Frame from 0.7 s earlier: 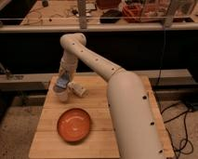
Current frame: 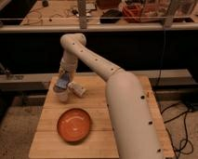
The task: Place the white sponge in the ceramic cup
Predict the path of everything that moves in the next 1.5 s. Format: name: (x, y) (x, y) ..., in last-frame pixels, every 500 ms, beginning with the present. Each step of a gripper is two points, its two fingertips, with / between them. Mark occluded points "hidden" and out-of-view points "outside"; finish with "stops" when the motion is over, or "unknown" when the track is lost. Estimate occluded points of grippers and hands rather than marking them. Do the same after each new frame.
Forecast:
robot's right gripper: (68, 80)/(67, 79) (68, 80)/(66, 79) (68, 81)/(65, 80) (71, 82)/(62, 79)

